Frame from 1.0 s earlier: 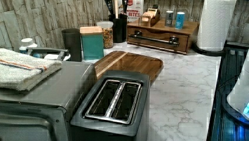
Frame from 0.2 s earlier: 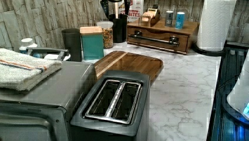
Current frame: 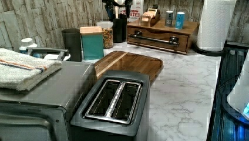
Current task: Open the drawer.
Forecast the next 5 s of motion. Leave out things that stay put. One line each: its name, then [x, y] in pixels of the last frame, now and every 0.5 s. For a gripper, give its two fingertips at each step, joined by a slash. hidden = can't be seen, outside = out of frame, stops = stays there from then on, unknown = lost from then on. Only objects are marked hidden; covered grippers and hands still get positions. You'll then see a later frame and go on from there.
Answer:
black robot gripper: [111, 20]/[128, 18] [127, 24]/[140, 20] [140, 25]/[151, 21] [141, 27]/[151, 22] [144, 29]/[153, 24] [145, 35]/[154, 29] [143, 39]/[154, 33] [142, 42]/[153, 35] [146, 49]/[155, 41] [145, 50]/[154, 42] [142, 51]/[152, 43]

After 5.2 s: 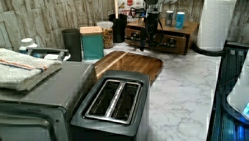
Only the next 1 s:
wooden drawer with black handle: [159, 37] [155, 40] [151, 43]
black robot gripper: [142, 51]/[152, 43] [133, 55]/[145, 47] [126, 60]/[139, 52]

